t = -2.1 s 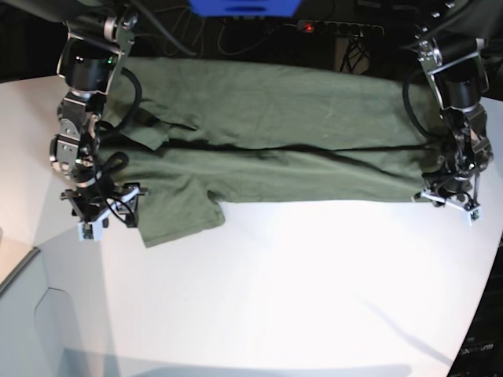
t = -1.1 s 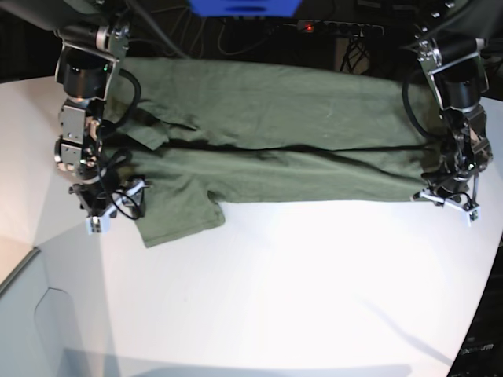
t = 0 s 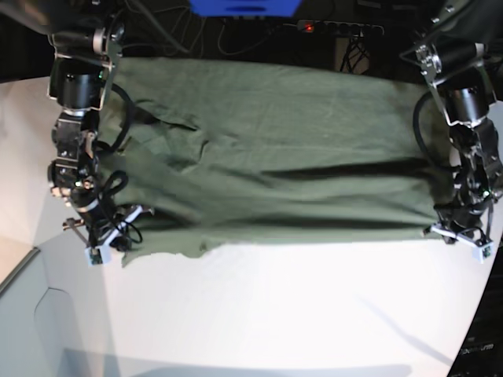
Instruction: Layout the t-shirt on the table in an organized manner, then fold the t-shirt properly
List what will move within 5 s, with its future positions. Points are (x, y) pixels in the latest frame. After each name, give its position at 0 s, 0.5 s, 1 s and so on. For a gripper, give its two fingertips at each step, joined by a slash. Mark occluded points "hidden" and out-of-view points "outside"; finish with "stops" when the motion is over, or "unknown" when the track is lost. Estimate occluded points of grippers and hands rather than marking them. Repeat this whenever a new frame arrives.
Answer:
green t-shirt: (270, 156) (270, 158) (270, 159) (272, 143) (271, 130) (266, 125) (264, 123) stops
robot's left gripper: (449, 235)/(448, 236) (450, 239)/(449, 240) (446, 257)/(445, 258) (451, 232)/(450, 232) (458, 193)/(457, 193) (454, 180)/(453, 181) (454, 180)/(453, 181) (453, 169)/(452, 169) (448, 149)/(447, 150) (447, 146)/(446, 146) (447, 145)/(445, 146)
robot's right gripper: (128, 247)/(127, 247) (121, 268)/(119, 268) (106, 250)/(104, 250) (112, 215)/(110, 215) (113, 177)/(112, 178) (116, 139)/(114, 140) (120, 127)/(118, 127) (141, 110)/(139, 110) (129, 105)/(127, 105) (129, 103)/(125, 103) (90, 101)/(66, 96)

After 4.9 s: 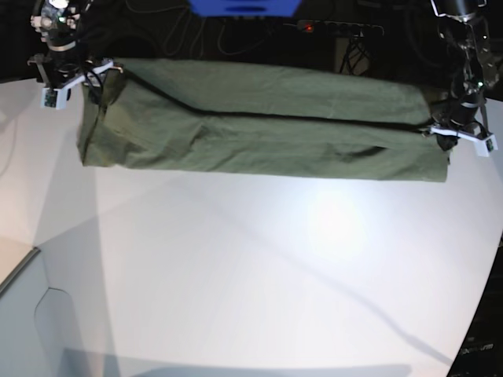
green t-shirt: (262, 122) (262, 122) (262, 123) (262, 123) (262, 123) (261, 123) (255, 125) (235, 129) (221, 130) (215, 130) (213, 130)
robot's left gripper: (447, 145)/(445, 146) (453, 142)/(440, 150) (468, 144)/(447, 156) (465, 130)/(445, 141) (455, 137)/(441, 144) (440, 142)/(433, 145) (440, 165)/(437, 166) (385, 178)/(382, 179) (271, 155)/(267, 154) (247, 154)/(244, 153) (235, 149)/(232, 148)
robot's right gripper: (95, 100)/(70, 96) (122, 130)/(94, 131) (159, 114)/(134, 113) (160, 115)/(135, 115) (160, 115)/(135, 115) (160, 117)/(135, 117) (160, 120)/(135, 120) stops

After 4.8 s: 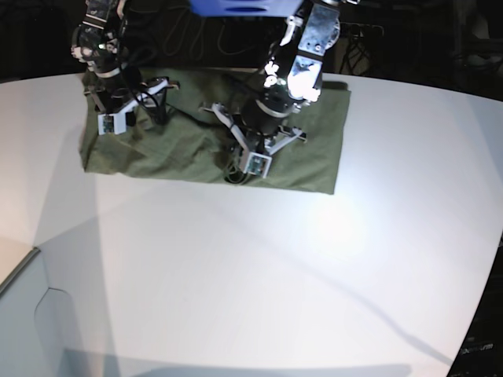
robot's left gripper: (235, 149)/(232, 148) (227, 155)/(224, 154) (216, 158)/(211, 157) (231, 170)/(205, 162) (284, 156)/(259, 151) (211, 115)/(191, 99) (299, 169)/(275, 158) (378, 167)/(356, 167) (373, 164)/(351, 164) (370, 163)/(349, 162) (370, 160)/(349, 160)
robot's right gripper: (161, 120)/(136, 121) (161, 120)/(136, 121) (161, 120)/(136, 121) (161, 120)/(136, 121) (161, 120)/(136, 121) (155, 125)/(130, 126) (107, 148)/(77, 146) (115, 125)/(88, 118) (126, 130)/(99, 124) (125, 131)/(121, 130) (136, 154)/(131, 155)

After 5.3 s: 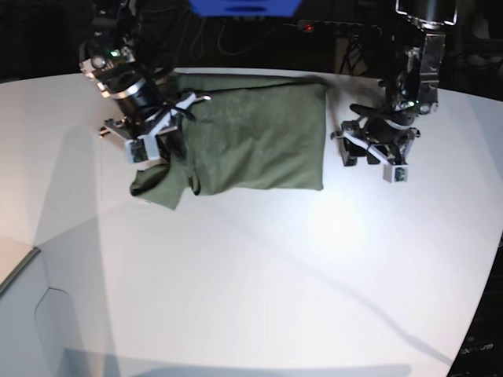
green t-shirt: (239, 136) (266, 141) (270, 140) (270, 134) (271, 133) (272, 132) (275, 131) (277, 130) (259, 139) (245, 147) (244, 148)
robot's left gripper: (367, 156)/(346, 157) (341, 157)/(320, 156) (346, 157)/(324, 155) (398, 158)/(377, 160) (444, 158)/(425, 163) (445, 159)/(426, 165) (465, 149)/(447, 156) (460, 149)/(442, 156) (460, 145)/(442, 153) (446, 152)/(427, 158) (345, 161)/(305, 161)
robot's right gripper: (182, 158)/(176, 159) (268, 169)/(264, 172) (299, 153)/(295, 157) (309, 134)/(288, 160) (217, 165)/(187, 183) (276, 115)/(251, 137) (285, 101)/(263, 126) (267, 147)/(241, 168) (211, 182)/(184, 191) (186, 211)/(156, 218) (173, 192)/(143, 199)

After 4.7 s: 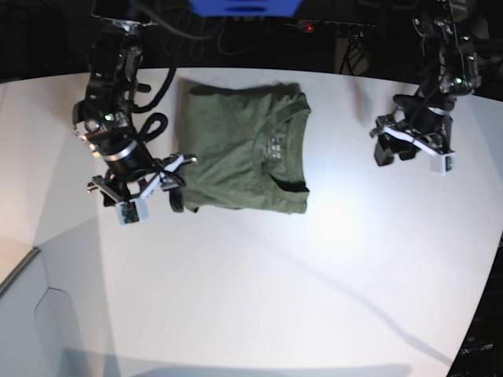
green t-shirt: (244, 148) (244, 148) (243, 149) (238, 153) (213, 151) (203, 145) (197, 139) stops
robot's left gripper: (400, 157)/(380, 161) (324, 158)/(285, 157) (294, 159)/(274, 160) (282, 165)/(277, 166) (243, 186)/(240, 182) (192, 176)/(192, 170) (199, 202)/(197, 163) (221, 272)/(201, 221) (358, 264)/(318, 226) (468, 187)/(423, 170) (470, 151)/(426, 140)
robot's right gripper: (180, 210)/(149, 216) (159, 191)/(129, 196) (149, 189)/(119, 194) (148, 190)/(118, 194) (93, 168)/(65, 166) (76, 138)/(50, 134) (76, 141)/(49, 137) (76, 148)/(47, 146) (168, 120)/(149, 125) (176, 101)/(161, 105) (183, 92)/(168, 95)

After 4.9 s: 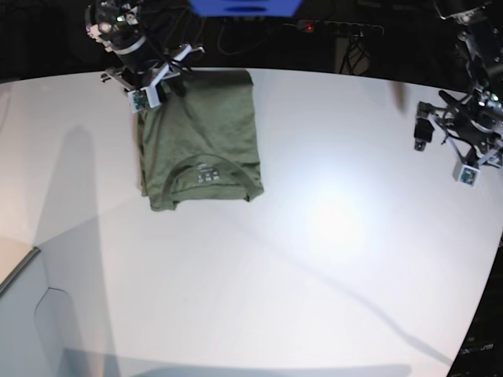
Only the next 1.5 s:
robot's left gripper: (465, 160)/(421, 145) (468, 126)/(424, 114) (437, 58)/(436, 58) (381, 4)/(381, 4)
robot's right gripper: (182, 93)/(167, 96) (146, 100)/(131, 102) (121, 56)/(106, 56) (188, 2)/(187, 2)

